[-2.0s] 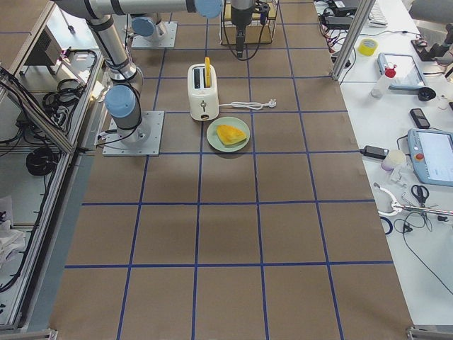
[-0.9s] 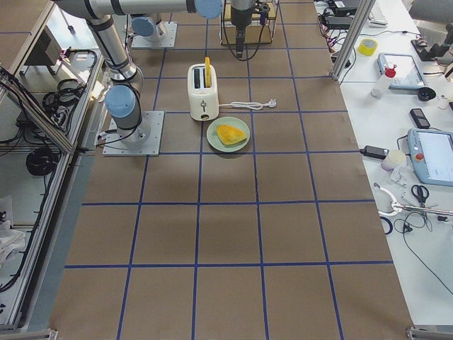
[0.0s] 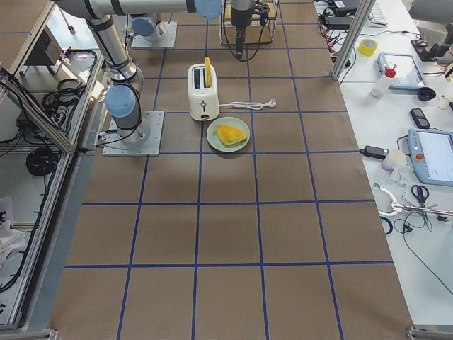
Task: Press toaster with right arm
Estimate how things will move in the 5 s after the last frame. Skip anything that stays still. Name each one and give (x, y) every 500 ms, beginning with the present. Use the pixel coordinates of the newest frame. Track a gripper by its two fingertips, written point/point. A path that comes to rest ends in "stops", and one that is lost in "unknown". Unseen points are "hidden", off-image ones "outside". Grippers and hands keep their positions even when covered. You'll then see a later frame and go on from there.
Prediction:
black gripper: (239, 58)/(240, 58) (239, 59)/(240, 59) (239, 59)/(241, 59) (240, 62)/(242, 62) (239, 69)/(241, 69) (237, 78)/(240, 78) (235, 88)/(238, 88) (228, 94)/(231, 94) (219, 100)/(222, 100) (209, 105)/(212, 105) (204, 104)/(207, 104)

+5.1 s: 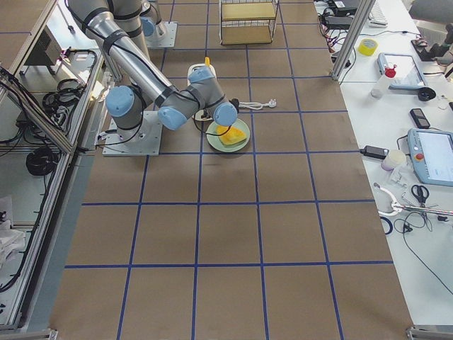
black gripper: (203, 104)/(206, 104) (203, 105)/(206, 105) (202, 106)/(205, 106) (202, 109)/(205, 109) (202, 112)/(205, 112) (203, 113)/(206, 113) (203, 115)/(206, 115) (211, 118)/(214, 118) (219, 120)/(222, 122) (227, 108)/(231, 109) (236, 89)/(239, 91)

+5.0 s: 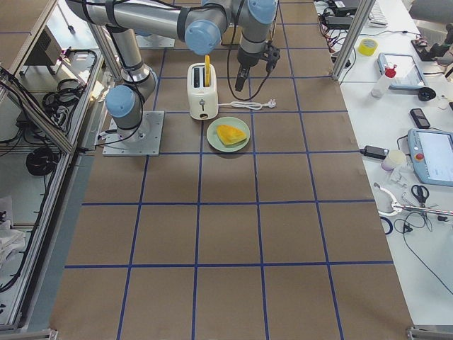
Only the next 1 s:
black gripper: (236, 89)/(239, 91) (236, 79)/(239, 80) (236, 68)/(239, 69)

